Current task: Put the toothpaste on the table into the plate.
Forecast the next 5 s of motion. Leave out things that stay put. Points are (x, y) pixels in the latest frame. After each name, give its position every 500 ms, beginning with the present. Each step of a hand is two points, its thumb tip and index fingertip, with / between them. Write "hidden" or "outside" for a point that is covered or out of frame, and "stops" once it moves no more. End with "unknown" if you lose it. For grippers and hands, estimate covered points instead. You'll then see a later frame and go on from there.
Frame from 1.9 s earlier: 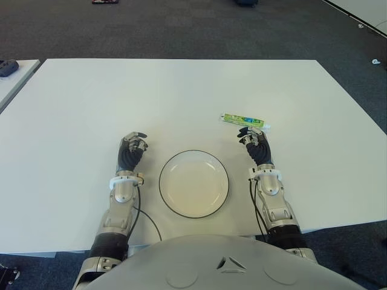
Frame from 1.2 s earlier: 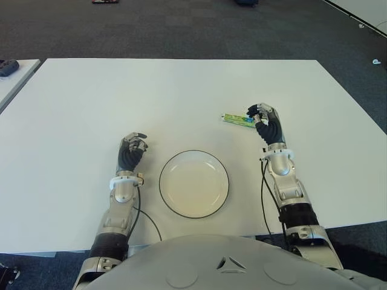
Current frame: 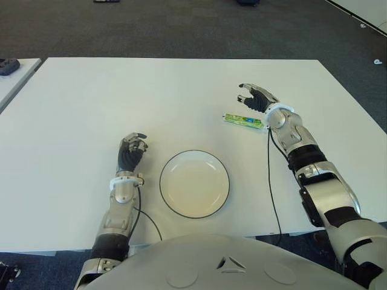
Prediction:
right robot hand: (238, 98)/(239, 86) (241, 109)/(242, 98) (241, 114)/(242, 104) (242, 123)/(244, 112) (241, 125)/(243, 113) (240, 127)/(242, 114) (238, 129)/(241, 115) (237, 129)/(242, 116) (238, 129)/(242, 118) (240, 127)/(240, 116) (235, 126)/(235, 116)

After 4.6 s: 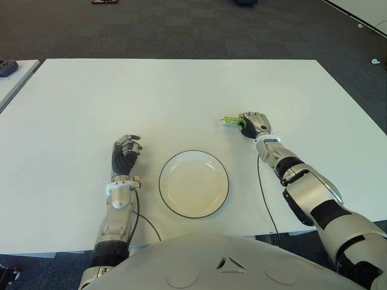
green toothpaste tube: (243, 123) (239, 123) (236, 124) (230, 115) (222, 107) (210, 116) (198, 135) (195, 157) (201, 167) (206, 177) (207, 179)
right robot hand: (241, 127)/(239, 116) (234, 126)/(234, 116) (232, 126)/(232, 117) (225, 118)/(227, 108) (217, 111)/(216, 99) (207, 120)/(204, 108) (198, 141)/(191, 130) (195, 163)/(185, 153) (199, 173)/(186, 162) (205, 186)/(178, 161) (205, 188)/(175, 154)

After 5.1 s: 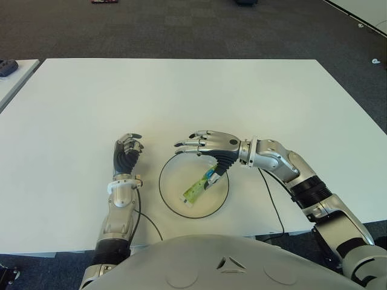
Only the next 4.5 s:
right robot hand: (205, 188)/(175, 152) (200, 187)/(172, 150) (198, 169)/(175, 130) (205, 144)/(200, 96) (215, 124)/(222, 92) (230, 115)/(233, 105) (239, 121)/(235, 117) (239, 129)/(236, 125) (240, 133)/(236, 131) (241, 138)/(236, 135)

